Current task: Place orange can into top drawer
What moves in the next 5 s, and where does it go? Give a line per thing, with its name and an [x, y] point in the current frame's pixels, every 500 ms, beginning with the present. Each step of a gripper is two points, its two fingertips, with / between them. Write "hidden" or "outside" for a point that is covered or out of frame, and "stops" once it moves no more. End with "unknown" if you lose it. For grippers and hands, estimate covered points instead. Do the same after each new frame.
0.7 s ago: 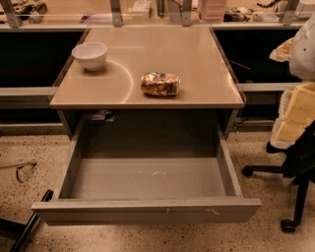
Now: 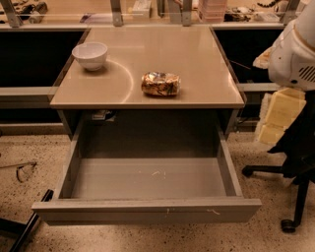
robot gripper: [262, 147]/[254, 64] [206, 138]/[202, 67] [187, 132]/[183, 67] [181, 122]/[179, 60] [173, 104]/[174, 48] [168, 94]/[172, 43] [164, 94]/[167, 44] [165, 97]/[166, 50] [165, 99]/[167, 55] [165, 99]/[166, 61] [163, 95]/[165, 68]

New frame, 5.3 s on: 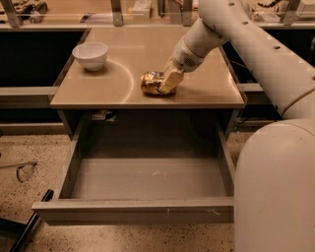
orange can: [159, 83] [162, 82] [167, 90] [170, 104] [168, 122] [166, 140] [160, 157] [161, 158] stops
robot gripper: [162, 92]/[164, 72] [165, 92]/[167, 71] [170, 100]/[171, 78] [174, 115]/[174, 91] [172, 132]/[173, 110] [170, 150]/[171, 128] [166, 167]/[166, 146] [166, 168]/[167, 147] [167, 170]/[169, 149] stops

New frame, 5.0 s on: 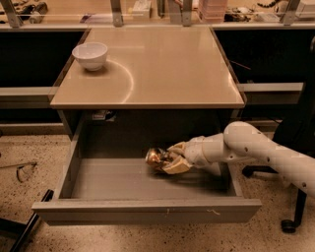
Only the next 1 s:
robot gripper: [166, 170]/[168, 149] [166, 171]/[170, 145] [167, 179]/[175, 138]

